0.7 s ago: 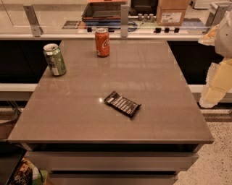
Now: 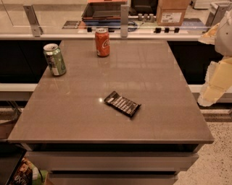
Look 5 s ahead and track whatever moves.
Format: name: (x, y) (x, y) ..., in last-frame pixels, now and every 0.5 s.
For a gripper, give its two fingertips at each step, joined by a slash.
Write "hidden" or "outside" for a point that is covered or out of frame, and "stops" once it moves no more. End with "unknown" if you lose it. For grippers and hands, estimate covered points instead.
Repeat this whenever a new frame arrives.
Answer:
robot gripper with cream fingers: (202, 104)/(199, 40) (182, 93)/(187, 45) (162, 82)/(174, 51) (146, 72)/(162, 52) (134, 62)/(152, 47) (131, 61)/(149, 46) (124, 56)/(141, 43) (117, 50)/(133, 39) (109, 45)/(126, 35) (101, 42)/(117, 33) (93, 43)/(110, 34)

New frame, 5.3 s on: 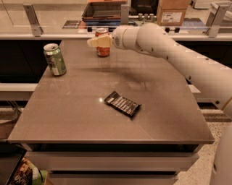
red Coca-Cola can: (103, 43) (103, 43) (103, 43) (103, 43) (103, 43) (100, 43) (99, 43) (98, 43) (99, 42) (103, 40) (105, 38)
robot gripper with cream fingers: (88, 43)/(106, 34) (85, 43)/(103, 35) (85, 43)/(103, 35) (85, 44)/(103, 36) (86, 43)/(103, 36) (89, 41)/(104, 35) (90, 40)/(104, 35) (90, 40)/(104, 35) (90, 40)/(104, 34) (94, 38)/(109, 32) (96, 36)/(112, 29)

